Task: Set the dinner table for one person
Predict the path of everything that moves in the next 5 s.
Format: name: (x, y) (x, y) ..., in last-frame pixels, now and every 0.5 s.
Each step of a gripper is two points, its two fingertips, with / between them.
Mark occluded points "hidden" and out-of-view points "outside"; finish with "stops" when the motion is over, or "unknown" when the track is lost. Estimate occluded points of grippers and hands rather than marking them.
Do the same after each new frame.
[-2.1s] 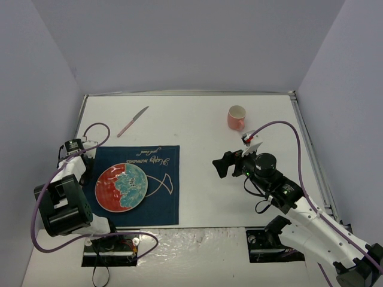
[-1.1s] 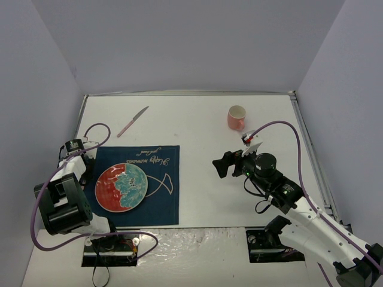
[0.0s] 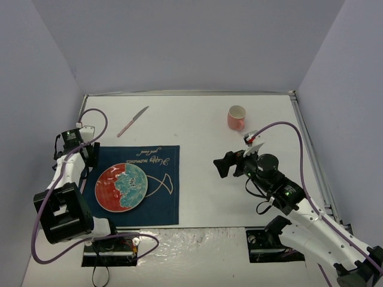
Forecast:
left gripper: (80, 166)/(93, 167) (83, 162)/(101, 164) (86, 161)/(104, 163) (86, 163)/(101, 165) (86, 165)/(98, 166) (85, 165)/(97, 167) (84, 166)/(96, 167) (84, 162)/(99, 163) (92, 140)/(112, 141) (107, 125)/(127, 126) (117, 124)/(135, 125)
right gripper: (223, 178)/(214, 161) (218, 174)/(211, 159) (215, 170)/(208, 157) (213, 168)/(206, 156) (212, 168)/(205, 156) (211, 168)/(205, 156) (210, 169)/(204, 157) (210, 169)/(203, 157) (211, 170)/(205, 158) (214, 173)/(207, 160) (216, 175)/(209, 162)

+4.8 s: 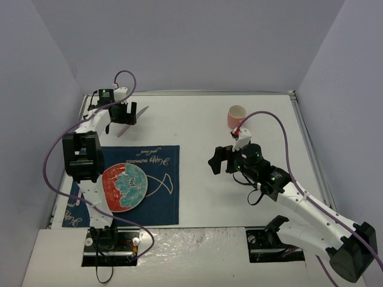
pink-handled knife: (133, 121) (133, 121) (133, 121) (133, 121) (133, 121) (132, 120) (150, 120) (179, 122) (186, 129) (184, 130) (183, 133)
left gripper: (115, 124)/(134, 124) (119, 125)/(136, 125) (122, 126)/(137, 127) (122, 127)/(134, 128) (120, 133)/(126, 134) (124, 134)/(127, 135) (141, 138)/(144, 138) (168, 149)/(172, 149) (177, 154)/(180, 155) stops
right gripper: (215, 175)/(208, 161) (216, 175)/(209, 162) (216, 176)/(210, 163) (217, 176)/(210, 163) (218, 177)/(211, 163) (218, 176)/(211, 162) (213, 169)/(205, 155) (204, 155)/(196, 142) (198, 148)/(191, 137) (194, 144)/(187, 134) (191, 137)/(185, 128)

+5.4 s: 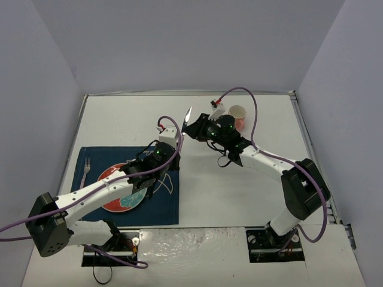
pink-handled knife: (183, 133) (182, 133) (185, 141) (173, 163) (163, 178) (159, 185) stops
left gripper: (175, 156)/(180, 157) (174, 156)/(181, 157) (156, 146)/(173, 146) (114, 130)/(138, 128) (94, 127)/(119, 125) (92, 131)/(117, 129) stops
right gripper: (188, 135)/(183, 129) (183, 131)/(182, 128) (186, 137)/(185, 135) (174, 157)/(173, 155) (163, 173)/(162, 170) (159, 179)/(159, 177) (159, 180)/(158, 177) (158, 180)/(157, 177) (157, 180)/(156, 177) (158, 181)/(156, 177) (161, 180)/(158, 175)

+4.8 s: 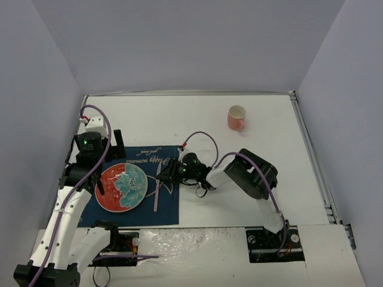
pink mug: (236, 118) (236, 118) (236, 118) (236, 118) (236, 118) (237, 117) (220, 125) (188, 138) (170, 146) (167, 148) (168, 149)
right gripper: (159, 181)/(156, 176) (164, 178)/(161, 172) (203, 151)/(201, 141) (235, 130)/(233, 119) (240, 130)/(237, 122) (241, 129)/(239, 124) (226, 137)/(224, 133) (196, 147)/(195, 144) (179, 153)/(178, 149) (175, 155)/(174, 151) (177, 157)/(171, 148)

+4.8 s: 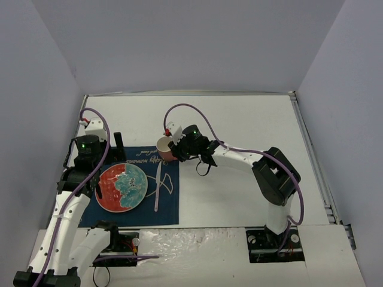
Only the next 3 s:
left gripper: (92, 135)/(117, 133) (91, 135)/(116, 133) (68, 152)/(95, 150) (49, 181)/(78, 178) (42, 199)/(71, 196) (48, 195)/(77, 193) (49, 194)/(78, 192)
right gripper: (175, 156)/(173, 151) (180, 159)/(168, 142) (216, 153)/(211, 133) (250, 166)/(249, 142) (261, 173)/(264, 149) (263, 172)/(267, 148) (264, 172)/(267, 149)

